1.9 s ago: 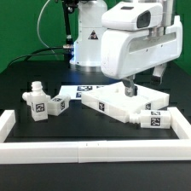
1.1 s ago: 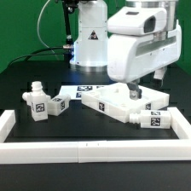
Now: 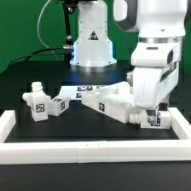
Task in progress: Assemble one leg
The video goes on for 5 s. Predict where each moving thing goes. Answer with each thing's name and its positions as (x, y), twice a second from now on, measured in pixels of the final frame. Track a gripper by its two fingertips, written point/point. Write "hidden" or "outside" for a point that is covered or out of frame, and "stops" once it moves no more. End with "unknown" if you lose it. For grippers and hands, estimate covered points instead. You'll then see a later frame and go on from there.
white table leg with threaded end: (152, 119) (152, 119) (151, 109) (155, 85) (157, 80) (161, 75) (166, 78) (165, 85) (163, 90) (162, 92) (162, 92)
gripper: (155, 121)/(164, 111) (151, 126)/(160, 116) (152, 116)/(155, 111) (152, 79)/(158, 77) (154, 81)/(161, 79) (161, 70)/(169, 68) (163, 79)/(172, 78) (163, 84)/(172, 82) (158, 92)/(167, 90) (147, 80)/(167, 76) (137, 80)/(156, 76)

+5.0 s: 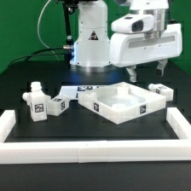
gripper: (137, 80)/(156, 76) (127, 81)/(145, 76) (106, 87)/(127, 81) (79, 105)/(102, 99) (88, 109)/(109, 102) (92, 101)/(99, 99) (89, 89)/(89, 89) (86, 96)/(92, 94) (82, 103)/(103, 97) (86, 112)/(107, 106) (88, 111)/(105, 106)

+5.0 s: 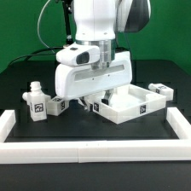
white square tabletop: (121, 102) (120, 102) (119, 90) (120, 90) (121, 99) (128, 113) (138, 126) (141, 128) stops
gripper: (88, 111)/(105, 106) (96, 109)/(98, 109) (88, 90)/(90, 90) (84, 91)/(86, 90) (81, 105)/(84, 104) (82, 109)/(85, 109) (95, 130)/(98, 130) (98, 130)/(101, 130) (95, 129)/(103, 129) (107, 98)/(138, 95) (129, 93)/(160, 92)

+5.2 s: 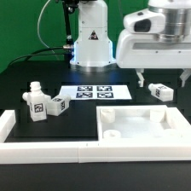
white table leg with threaded end: (162, 92) (162, 92) (162, 92) (162, 92) (162, 92) (162, 92) (162, 92) (162, 92) (162, 92) (158, 88) (162, 72)
gripper: (143, 87)/(173, 87) (152, 84)/(182, 84) (157, 79)/(182, 78) (153, 80)/(178, 80) (160, 81)/(185, 82) (162, 84)/(187, 82) (161, 87)/(185, 85) (155, 88)/(178, 88) (155, 91)/(173, 92) (157, 88)/(167, 89) (159, 71)/(170, 71)

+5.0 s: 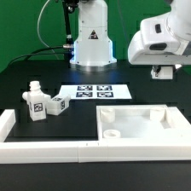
white table leg with threaded end: (162, 72) (160, 55) (164, 63) (163, 68) (166, 79) (171, 93) (176, 106) (176, 113) (175, 118) stops
gripper: (159, 71)/(170, 71) (154, 51)/(167, 49) (158, 57)/(172, 56) (156, 58)/(170, 57) (160, 79)/(176, 78) (170, 82)/(185, 80) (167, 92)/(182, 90) (167, 100)/(182, 98) (167, 104)/(182, 103) (157, 103)/(189, 99) (161, 108)/outside

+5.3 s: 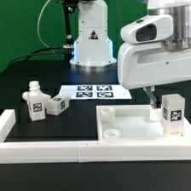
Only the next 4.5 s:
gripper: (160, 108)/outside (155, 110)/(189, 106) (165, 108)/(181, 108) (168, 107)/(180, 111) (163, 106)/(184, 112) (157, 106)/outside (157, 112)/outside (167, 110)/(184, 110) (166, 109)/(180, 112) (168, 109)/(177, 113)

